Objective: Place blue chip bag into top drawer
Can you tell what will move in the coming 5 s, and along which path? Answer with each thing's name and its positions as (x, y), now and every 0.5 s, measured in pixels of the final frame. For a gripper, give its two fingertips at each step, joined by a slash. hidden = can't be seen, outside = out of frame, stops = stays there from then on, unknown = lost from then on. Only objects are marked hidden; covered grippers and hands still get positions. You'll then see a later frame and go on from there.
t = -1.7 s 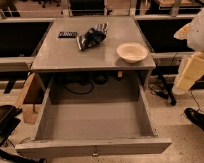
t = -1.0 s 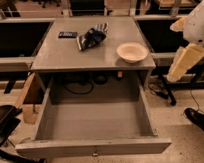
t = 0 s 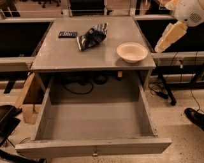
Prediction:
blue chip bag: (93, 37) (93, 37) (93, 37) (93, 37) (93, 37) (93, 37) (92, 36) (91, 36) (91, 35) (90, 35) (94, 31)
robot gripper with yellow fingers: (166, 6)/(157, 51) (156, 5)/(147, 47) (146, 4)/(136, 43) (134, 4)/(124, 40) (119, 9)/(110, 42) (108, 14)/(99, 44) (103, 18)/(95, 44) (99, 23)/(94, 42) (98, 25)/(95, 38) (96, 27)/(96, 34) (100, 24)/(100, 28)

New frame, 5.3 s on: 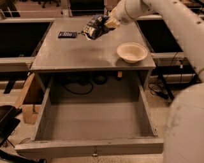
blue chip bag: (97, 27) (104, 28) (111, 45) (112, 57) (108, 69) (101, 82) (93, 100) (90, 106) (90, 108) (97, 114) (100, 116)
robot gripper with yellow fingers: (105, 19)/(104, 24) (115, 18)/(114, 24) (124, 32)/(122, 39) (126, 44)/(124, 51) (120, 57)/(119, 64) (112, 70)/(111, 76) (102, 88)/(102, 93) (100, 93)/(100, 99) (99, 95)/(99, 101) (98, 93)/(99, 106) (99, 84)/(103, 107)

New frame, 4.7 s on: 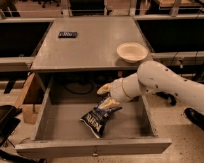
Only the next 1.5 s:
robot gripper with yellow fingers: (98, 93)/(99, 107) (100, 80)/(105, 107) (103, 68)/(110, 106) (105, 60)/(114, 105)

